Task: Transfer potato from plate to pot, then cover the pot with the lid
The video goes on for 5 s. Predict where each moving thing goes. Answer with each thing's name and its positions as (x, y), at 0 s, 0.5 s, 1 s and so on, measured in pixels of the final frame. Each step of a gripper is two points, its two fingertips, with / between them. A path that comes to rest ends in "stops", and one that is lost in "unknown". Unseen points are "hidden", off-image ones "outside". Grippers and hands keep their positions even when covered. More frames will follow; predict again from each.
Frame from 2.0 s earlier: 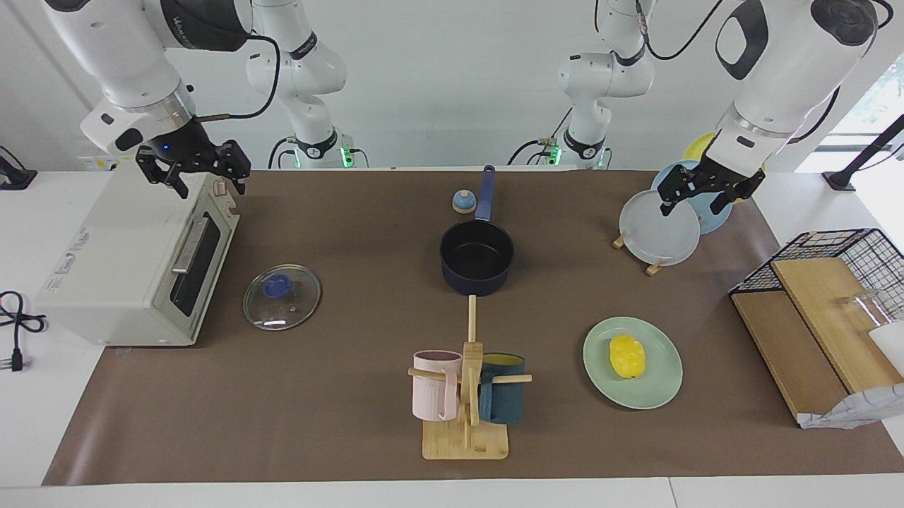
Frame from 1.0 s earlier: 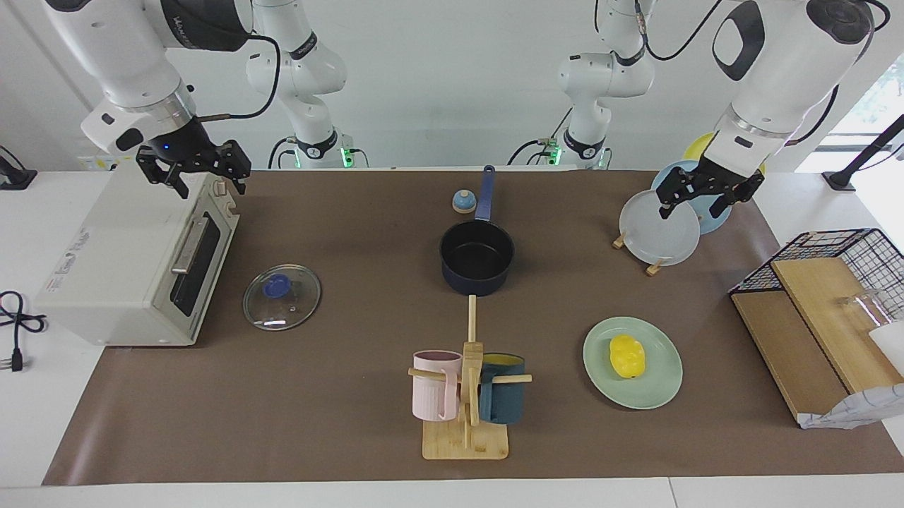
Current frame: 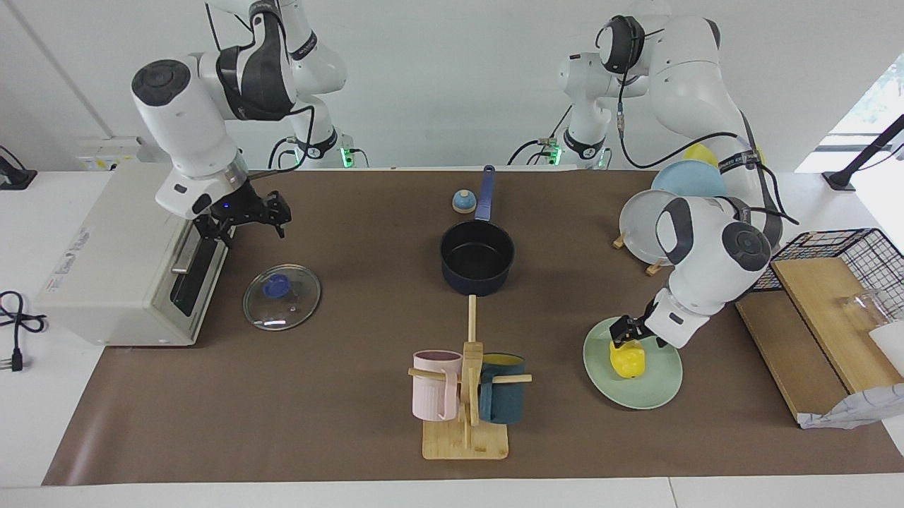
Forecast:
yellow potato: (627, 356) (627, 356) (627, 356) (629, 356) (634, 344) (623, 273) (543, 228) (493, 236) (488, 248) (482, 251) (479, 251)
glass lid with blue knob: (281, 296) (281, 296) (281, 296) (281, 296) (281, 296) (281, 296) (282, 296) (293, 284) (324, 274) (336, 270) (341, 268)
robot's left gripper: (619, 345)/(659, 344) (617, 356)/(658, 357) (613, 361)/(653, 362) (617, 362)/(648, 363) (623, 352)/(651, 353) (598, 253)/(629, 253) (507, 229)/(535, 231) (478, 242)/(504, 244) (473, 256)/(497, 258) (467, 255)/(492, 257) (463, 253)/(487, 256)
robot's right gripper: (233, 246)/(280, 236) (254, 284)/(295, 275) (257, 289)/(297, 280) (254, 291)/(293, 283) (257, 290)/(294, 282) (261, 291)/(293, 284) (264, 290)/(291, 283) (276, 278)/(304, 269) (312, 265)/(340, 253) (319, 265)/(348, 254) (325, 264)/(353, 253)

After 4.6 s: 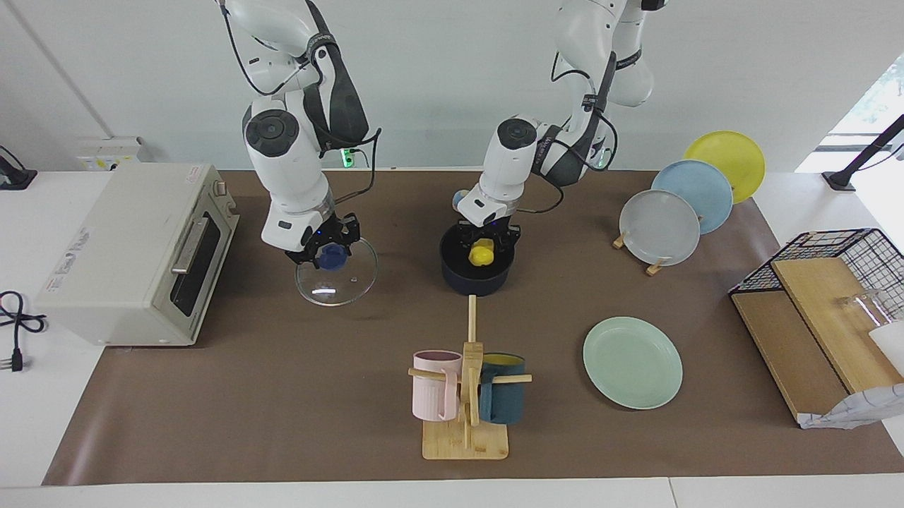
glass lid with blue knob: (336, 270) (341, 268) (346, 267) (356, 264) (403, 250) (475, 231) (475, 242) (481, 245) stops
robot's left gripper: (467, 254)/(491, 257) (463, 253)/(487, 256) (456, 249)/(492, 254) (487, 233)/(528, 235) (576, 197)/(620, 197) (653, 196)/(698, 196) (680, 183)/(726, 181) (665, 195)/(710, 193) (678, 201)/(723, 198) stops
robot's right gripper: (321, 265)/(349, 254) (325, 264)/(353, 253) (328, 263)/(356, 252) (337, 260)/(365, 250) (416, 229)/(445, 221) (459, 227)/(486, 220) (463, 237)/(490, 230) stops

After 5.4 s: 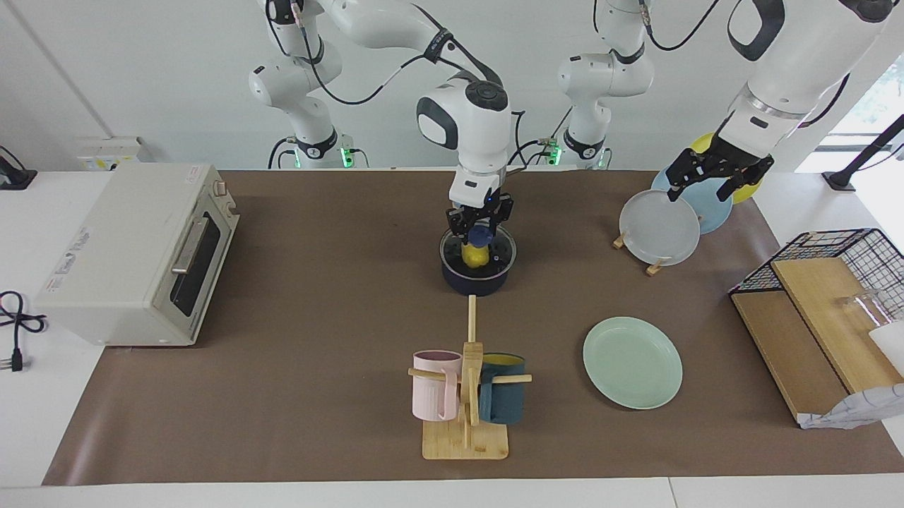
robot's right gripper: (466, 243)/(491, 235) (466, 242)/(490, 235) (463, 245)/(498, 234) (465, 241)/(502, 230) (406, 209)/(453, 203) (263, 187)/(316, 186) (218, 187)/(272, 187) (208, 192)/(261, 192) (207, 193)/(260, 192) (199, 193)/(252, 193) (197, 192)/(250, 193)

